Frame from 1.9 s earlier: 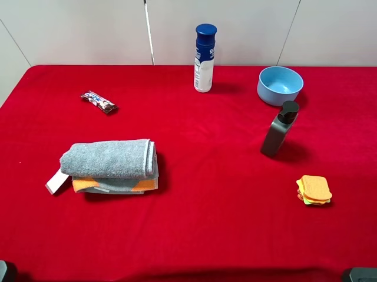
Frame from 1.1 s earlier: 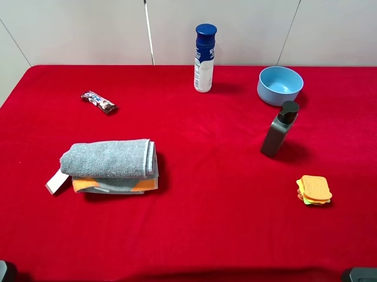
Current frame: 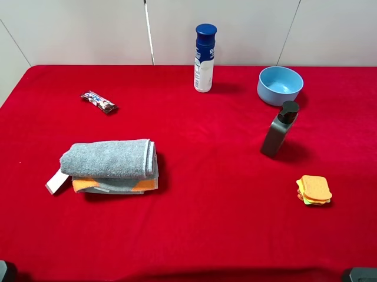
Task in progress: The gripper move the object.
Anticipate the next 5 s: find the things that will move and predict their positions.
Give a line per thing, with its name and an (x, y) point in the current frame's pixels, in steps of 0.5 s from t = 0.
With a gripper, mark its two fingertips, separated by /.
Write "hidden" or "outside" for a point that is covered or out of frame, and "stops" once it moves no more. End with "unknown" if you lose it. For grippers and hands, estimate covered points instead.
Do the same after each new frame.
black robot gripper: outside outside outside outside outside (44, 178)/(50, 126) (57, 178)/(64, 127) (80, 178)/(87, 130) (97, 182)/(102, 136) (108, 185)/(113, 140) (114, 188)/(117, 145)

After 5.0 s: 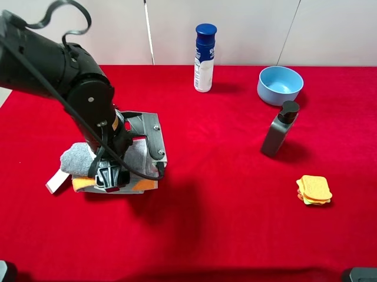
folded gray and orange towel: (110, 166) (110, 166) (109, 167) (109, 169) (107, 164) (104, 154) (109, 134) (130, 101) (161, 87) (193, 96) (201, 110)
black robot gripper: (114, 188)/(117, 145) (114, 189)/(117, 147) (113, 191)/(115, 155) (111, 192)/(114, 163) (113, 184)/(114, 159) (116, 164)/(116, 140) (127, 137)/(124, 115) (149, 102)/(143, 82) (177, 89)/(171, 69) (206, 101)/(199, 82) (214, 118)/(207, 98)

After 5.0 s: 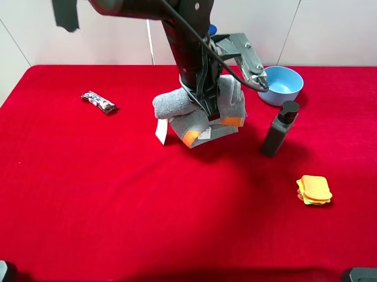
folded gray and orange towel: (202, 111) (205, 114) (206, 115) stops
black robot gripper: (214, 119)/(208, 99) (216, 126)/(210, 106) (213, 129)/(210, 108) (210, 131)/(209, 110) (210, 132)/(209, 110) (211, 131)/(208, 102) (212, 127)/(207, 94) (208, 119)/(201, 88) (182, 120)/(178, 88) (152, 118)/(146, 80) (85, 155)/(83, 102)

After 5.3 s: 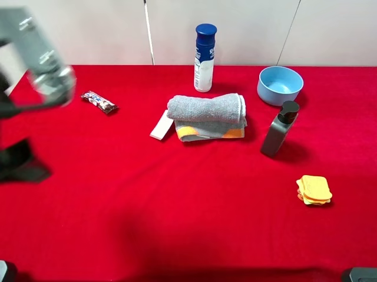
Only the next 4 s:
black robot gripper: (47, 176)/(47, 115) (36, 194)/(32, 150) (25, 211)/(16, 186) (14, 228)/(1, 222) outside outside outside outside outside

